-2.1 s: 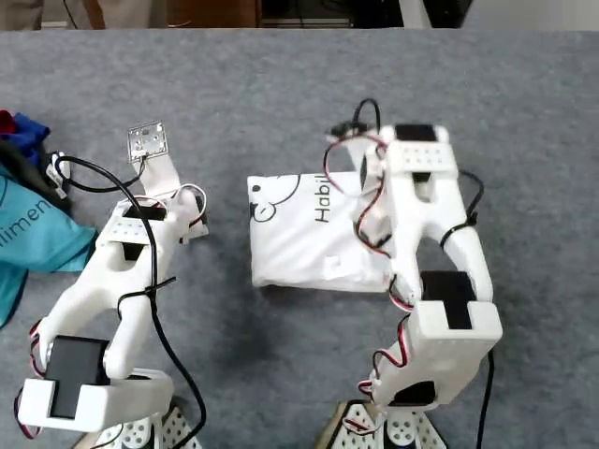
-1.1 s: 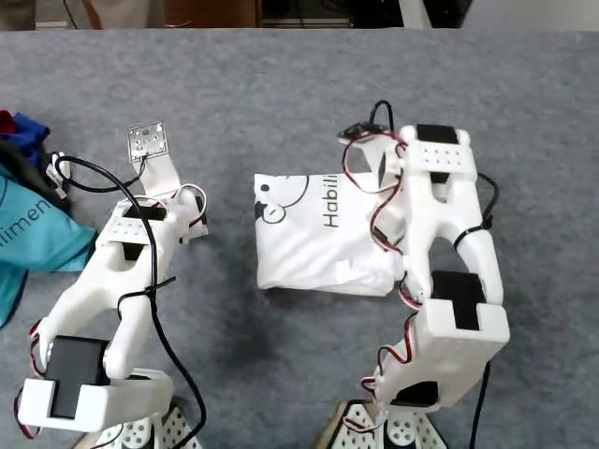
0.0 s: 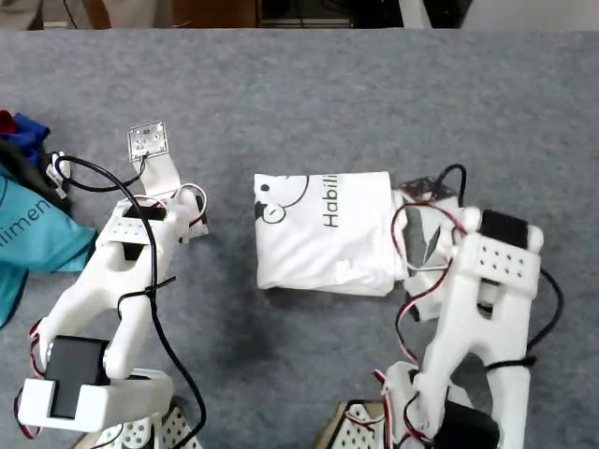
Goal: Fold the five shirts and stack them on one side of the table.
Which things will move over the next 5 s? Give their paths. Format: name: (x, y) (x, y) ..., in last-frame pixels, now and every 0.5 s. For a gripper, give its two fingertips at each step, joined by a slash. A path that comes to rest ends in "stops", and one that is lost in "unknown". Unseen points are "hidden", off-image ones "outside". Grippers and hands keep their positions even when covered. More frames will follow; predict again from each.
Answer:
white printed T-shirt: (329, 233) (329, 233) (328, 232) (325, 230) (329, 228) (387, 205) (450, 185) (469, 191) stops
left gripper: (198, 232)/(183, 237) (198, 232)/(183, 237) (198, 232)/(183, 237) (198, 232)/(183, 237) (198, 232)/(183, 237) (198, 232)/(183, 237) (198, 232)/(183, 237) (198, 232)/(183, 237) (167, 229)/(151, 234) (39, 206)/(19, 215) outside
right gripper: (416, 285)/(430, 286) (380, 257)/(402, 257) (359, 256)/(392, 255) (362, 256)/(380, 253) (376, 249)/(386, 247) (436, 223)/(445, 223) (495, 204)/(504, 205) (502, 210)/(514, 210) (520, 193)/(541, 200) (521, 188)/(545, 194) (495, 188)/(523, 196)

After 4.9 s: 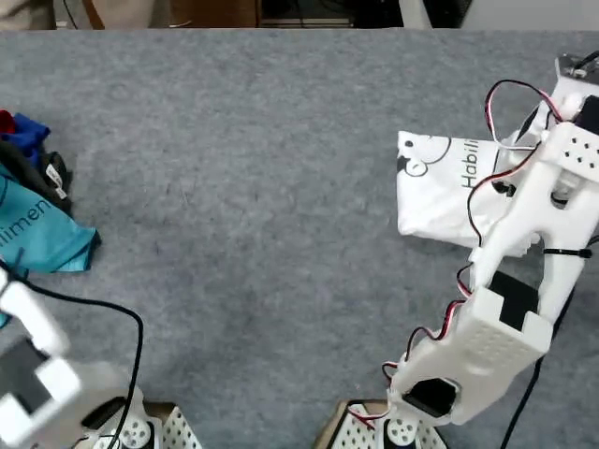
teal printed T-shirt: (26, 239) (56, 224) (85, 208) (149, 236) (200, 292) (208, 318) (208, 318) (208, 314) (215, 294) (236, 262) (239, 250)
left gripper: outside outside outside (176, 235)/(167, 234) (213, 267)/(186, 265) (173, 252)/(124, 257) (80, 293)/(46, 310) (105, 314)/(73, 330) (110, 292)/(77, 315) (153, 253)/(115, 283) (139, 257)/(105, 283)
right gripper: (496, 186)/(524, 194) (489, 198)/(517, 204) (482, 209)/(510, 215) (478, 216)/(505, 222) (459, 208)/(489, 212) (398, 202)/(430, 200) (239, 224)/(265, 211) (188, 246)/(210, 245) (222, 217)/(232, 214) (282, 174)/(291, 171) (307, 157)/(317, 154)

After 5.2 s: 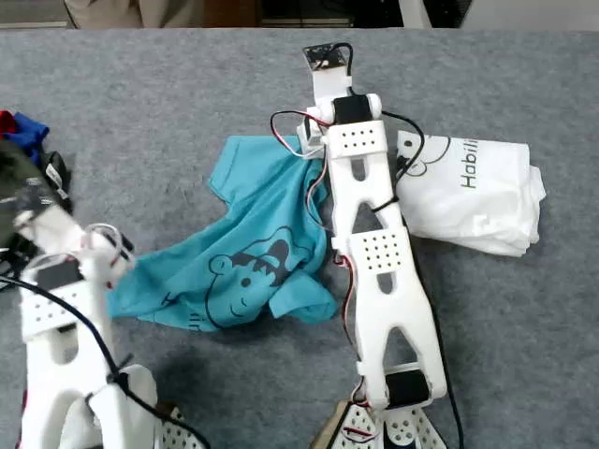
teal printed T-shirt: (241, 245) (241, 245) (241, 245) (230, 236) (220, 227) (212, 221) (215, 225) (217, 228) (222, 233) (219, 237) (219, 237)
left gripper: (133, 259)/(101, 283) (139, 251)/(105, 272) (146, 259)/(115, 278) (124, 222)/(101, 236) (102, 186)/(88, 195) (91, 158)/(78, 165) (120, 178)/(91, 193) (138, 249)/(129, 252) (151, 269)/(138, 273) (138, 227)/(109, 239) (115, 217)/(87, 237)

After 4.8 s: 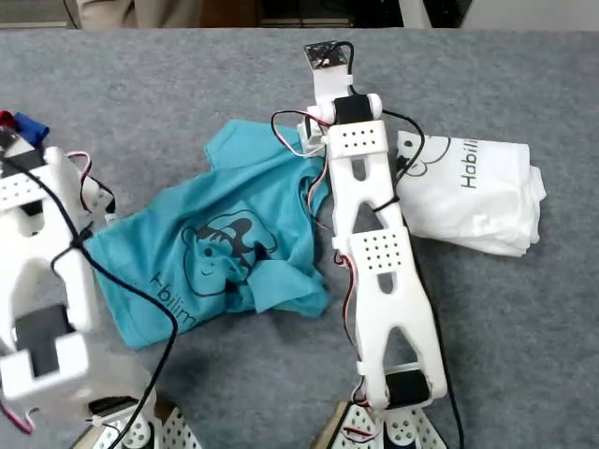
teal printed T-shirt: (219, 237) (219, 237) (219, 237) (219, 237) (219, 237) (219, 236) (218, 235) (209, 229) (206, 231) (210, 237) (221, 251)
left gripper: (112, 213)/(84, 236) (118, 223)/(92, 239) (94, 226)/(71, 239) (99, 228)/(80, 238) (104, 229)/(89, 236) (107, 227)/(96, 232) (101, 212)/(91, 217) (76, 190)/(68, 194) (66, 193)/(57, 196) (80, 214)/(71, 219) (94, 247)/(85, 253)
right gripper: (317, 150)/(327, 148) (317, 150)/(327, 148) (317, 150)/(327, 148) (317, 150)/(327, 148) (317, 150)/(327, 148) (317, 150)/(327, 148) (317, 150)/(327, 148) (337, 133)/(354, 131) (322, 162)/(342, 158) (296, 222)/(311, 217) (299, 268)/(310, 265)

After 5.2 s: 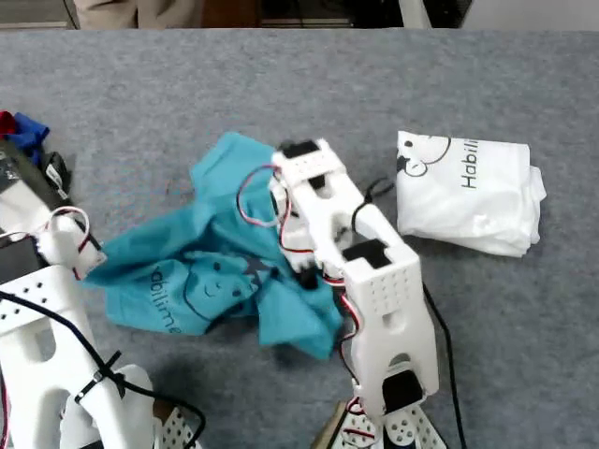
teal printed T-shirt: (227, 260) (237, 294) (237, 294) (237, 294) (238, 294) (238, 292) (233, 280) (228, 268) (225, 224) (231, 163) (257, 187)
left gripper: (97, 264)/(89, 270) (79, 267)/(70, 274) (79, 267)/(70, 274) (79, 267)/(70, 274) (87, 270)/(78, 277) (92, 270)/(83, 278) (85, 262)/(76, 270) (78, 253)/(70, 261) (55, 225)/(46, 233) (17, 190)/(9, 196) (4, 215)/(2, 223)
right gripper: (305, 285)/(314, 283) (320, 314)/(330, 311) (285, 225)/(305, 218) (249, 178)/(271, 169) (243, 176)/(263, 168) (237, 169)/(255, 162) (236, 145)/(250, 138) (235, 120)/(246, 115) (266, 68)/(280, 65) (350, 0)/(374, 1) (442, 2)/(469, 5)

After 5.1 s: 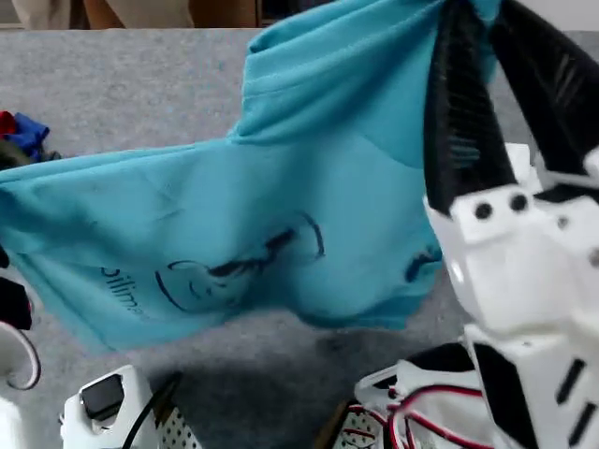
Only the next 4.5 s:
teal printed T-shirt: (262, 192) (230, 192) (210, 191) (214, 200) (224, 225) (234, 250) (236, 255) stops
left gripper: (2, 220)/(0, 228) (18, 175)/(12, 182) (28, 145)/(20, 151) (42, 163)/(33, 169) (75, 220)/(66, 226) (109, 277)/(99, 282) (118, 290)/(107, 295) (121, 294)/(110, 299) (118, 275)/(102, 284) (112, 251)/(91, 263)
right gripper: (461, 2)/(489, 6) (337, 1)/(356, 2) (262, 0)/(276, 0) (272, 40)/(284, 39) (301, 142)/(311, 137) (330, 243)/(338, 236) (343, 290)/(350, 282) (343, 304)/(350, 297) (338, 292)/(350, 280) (332, 275)/(350, 258)

